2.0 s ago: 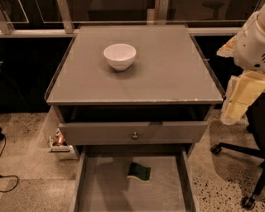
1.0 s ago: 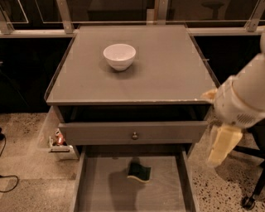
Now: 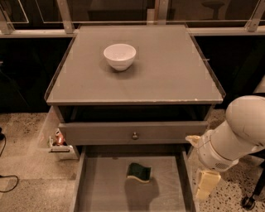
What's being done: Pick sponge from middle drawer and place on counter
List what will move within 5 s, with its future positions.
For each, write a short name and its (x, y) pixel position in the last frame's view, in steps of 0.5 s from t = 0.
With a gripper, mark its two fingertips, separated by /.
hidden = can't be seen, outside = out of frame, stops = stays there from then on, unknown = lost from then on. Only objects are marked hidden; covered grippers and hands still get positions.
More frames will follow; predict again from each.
robot gripper: (186, 138)/(199, 199) (183, 144)/(190, 202) (180, 151)/(181, 202) (175, 156)/(175, 204) (169, 156)/(168, 201) (161, 156)/(159, 199) (154, 158)/(151, 200) (148, 156)/(146, 196) (145, 154)/(142, 193) (141, 158)/(138, 191) (138, 162)/(134, 184)

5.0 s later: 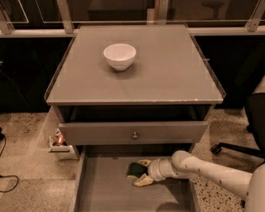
green and yellow sponge: (138, 172) (138, 172) (139, 172) (143, 171) (149, 167) (157, 159) (164, 147) (166, 143) (173, 133) (179, 122) (184, 108)
robot gripper: (138, 162)/(134, 184) (138, 162)/(134, 183) (138, 163)/(134, 181) (142, 161)/(138, 178) (148, 157)/(145, 175) (154, 149)/(153, 169) (162, 135)/(160, 157) (163, 131)/(162, 153) (168, 120)/(167, 145) (173, 108)/(173, 135) (178, 93)/(177, 121)

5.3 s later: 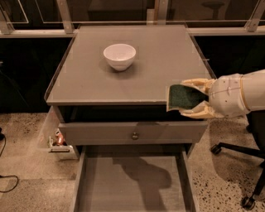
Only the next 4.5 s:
green and yellow sponge: (187, 98) (185, 80) (181, 63) (177, 64) (172, 64) (169, 64) (169, 64) (168, 66) (166, 69) (165, 72)
robot gripper: (181, 82)/(180, 112) (180, 65)/(179, 94) (176, 50)/(176, 76) (174, 51)/(171, 75) (171, 53)/(167, 74) (170, 54)/(164, 73) (170, 54)/(163, 73) (169, 56)/(162, 77) (168, 58)/(161, 82) (174, 50)/(162, 88)

